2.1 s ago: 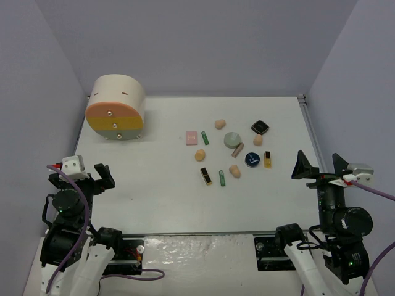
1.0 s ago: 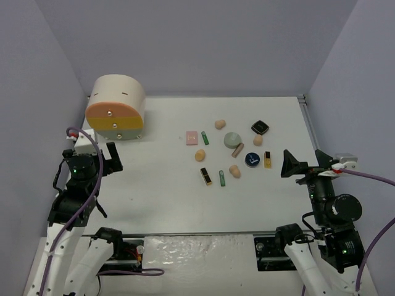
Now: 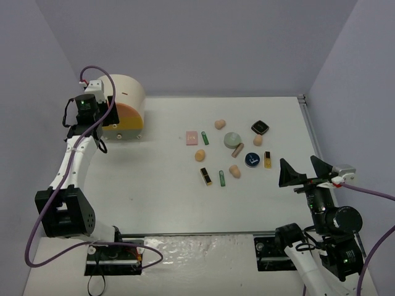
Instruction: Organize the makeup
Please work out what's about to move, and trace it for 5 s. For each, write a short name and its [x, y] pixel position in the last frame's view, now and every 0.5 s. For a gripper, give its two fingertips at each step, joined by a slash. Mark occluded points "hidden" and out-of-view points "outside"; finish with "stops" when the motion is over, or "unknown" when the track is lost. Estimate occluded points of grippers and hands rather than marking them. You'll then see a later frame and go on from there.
orange drawer: [112, 110] [112, 110] [112, 110] [112, 113] [112, 118] [112, 121] stops
robot's left gripper: [99, 115]/[116, 114] [104, 115]/[116, 114] [109, 112]/[113, 112] [108, 116]/[113, 116] [106, 126]/[111, 126] [106, 131]/[111, 130] [101, 133]/[119, 131] [101, 127]/[125, 125] [165, 139]/[186, 145] [191, 148]/[210, 155] [195, 157]/[205, 162]

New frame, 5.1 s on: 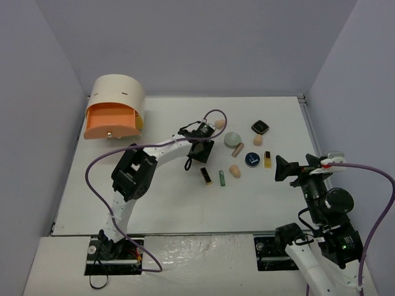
orange-tan egg-shaped makeup sponge: hidden hidden hidden hidden hidden hidden [120, 121] [115, 122] [107, 122] stops
robot's left gripper: [195, 158]/[204, 162] [196, 151]/[198, 152] [144, 117]/[146, 117] [98, 122]/[100, 122] [97, 121]/[102, 120] [96, 121]/[104, 119] [95, 120]/[107, 117] [88, 117]/[111, 112] [96, 151]/[122, 147] [112, 170]/[134, 165] [117, 173]/[139, 170]
robot's right gripper: [278, 155]/[306, 153] [277, 156]/[306, 154] [278, 156]/[306, 154] [278, 157]/[307, 154] [278, 157]/[307, 155] [278, 157]/[307, 155] [279, 158]/[307, 155] [274, 154]/[301, 153] [251, 154]/[274, 155] [235, 173]/[253, 173] [227, 173]/[241, 172]

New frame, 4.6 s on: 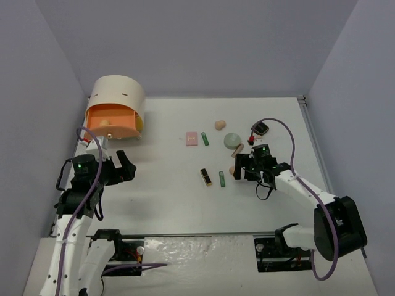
beige gourd-shaped makeup sponge: [235, 171] [235, 171] [230, 171] [210, 169] hidden hidden [202, 165] [182, 149] [154, 133] [126, 119] [120, 118]
robot's left gripper: [113, 170]/[135, 166] [117, 173]/[139, 170] [120, 173]/[141, 169] [150, 155]/[170, 155] [190, 159]/[208, 163] [202, 160]/[210, 161] [206, 160]/[207, 160] [186, 144]/[188, 144] [121, 101]/[123, 100] [113, 106]/[116, 104] [106, 110]/[116, 106]
robot's right gripper: [234, 173]/[252, 173] [227, 172]/[240, 172] [232, 170]/[233, 169] [208, 166]/[209, 165] [199, 168]/[200, 167] [202, 167]/[203, 165] [201, 168]/[208, 162] [201, 171]/[220, 155] [218, 166]/[239, 153] [222, 167]/[245, 154] [223, 167]/[246, 155]

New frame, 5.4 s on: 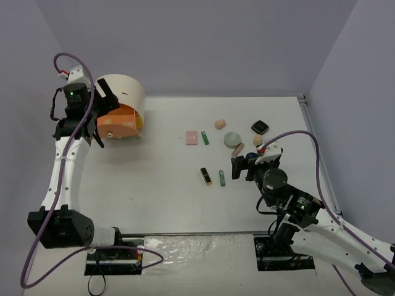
beige gourd-shaped makeup sponge: [258, 140] [258, 140] [258, 140] hidden hidden hidden [196, 149] [192, 151] [192, 149] [186, 149] [142, 124]
robot's left gripper: [98, 106]/[117, 98] [132, 134]/[155, 136] [141, 165]/[163, 169] [140, 165]/[162, 169] [140, 165]/[162, 169] [150, 148]/[171, 150] [173, 142]/[189, 140] [186, 144]/[198, 143] [191, 143]/[193, 143] [187, 144]/[188, 144] [129, 104]/[131, 104]
robot's right gripper: [232, 157]/[258, 152] [249, 142]/[273, 146] [252, 139]/[269, 144] [253, 141]/[262, 144] [255, 142]/[257, 142] [215, 139]/[217, 138] [192, 155]/[193, 154] [190, 154]/[191, 153] [190, 153]/[191, 152] [185, 161]/[201, 143] [196, 163]/[214, 146]

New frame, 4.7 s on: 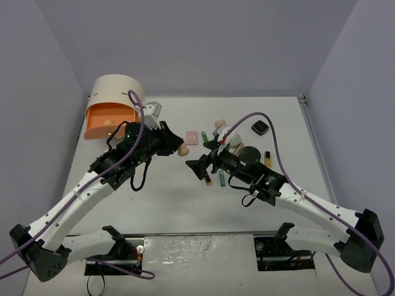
beige gourd-shaped makeup sponge: [183, 149] [119, 110] [120, 111] [119, 109] [115, 108] [110, 108] [108, 108] [108, 108] [108, 109] [107, 109] [101, 110]
beige teardrop makeup sponge: [220, 124] [220, 124] [220, 124] [220, 124] [220, 124] [220, 124] hidden hidden hidden [180, 138] hidden
robot's left gripper: [180, 139]/[182, 139] [116, 102]/[118, 101] [103, 106]/[107, 105] [100, 112]/[112, 107] [90, 110]/[114, 101] [115, 163]/[138, 161] [119, 172]/[142, 170] [119, 172]/[142, 170] [118, 168]/[141, 166] [132, 139]/[152, 135] [165, 147]/[184, 145]
robot's right gripper: [187, 161]/[203, 143] [199, 164]/[217, 146] [206, 165]/[226, 149] [209, 162]/[229, 147] [226, 140]/[249, 135] [218, 123]/[237, 121] [212, 128]/[226, 127] [217, 126]/[222, 127] [216, 134]/[218, 134] [179, 143]/[181, 141] [179, 152]/[180, 150]

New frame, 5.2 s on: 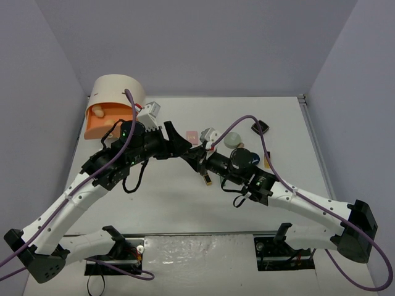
beige gourd-shaped makeup sponge: hidden hidden hidden hidden [128, 125] [128, 125] [128, 125] [128, 125] [128, 123] [127, 121] [127, 115]
beige teardrop makeup sponge: hidden [185, 150] hidden hidden [115, 114] [121, 118] [122, 118] [122, 118] [122, 118] [122, 115] [123, 111]
robot's left gripper: [178, 146]/[191, 145] [187, 144]/[189, 143] [156, 123]/[158, 123] [110, 106]/[112, 106] [105, 106]/[113, 103] [103, 108]/[116, 103] [94, 128]/[110, 123] [99, 143]/[114, 139] [105, 137]/[112, 135] [106, 131]/[111, 130] [107, 123]/[112, 122]
robot's right gripper: [181, 153]/[182, 151] [180, 159]/[190, 147] [193, 162]/[212, 143] [212, 163]/[233, 147] [213, 162]/[235, 147] [214, 162]/[236, 147] [216, 161]/[238, 146] stops

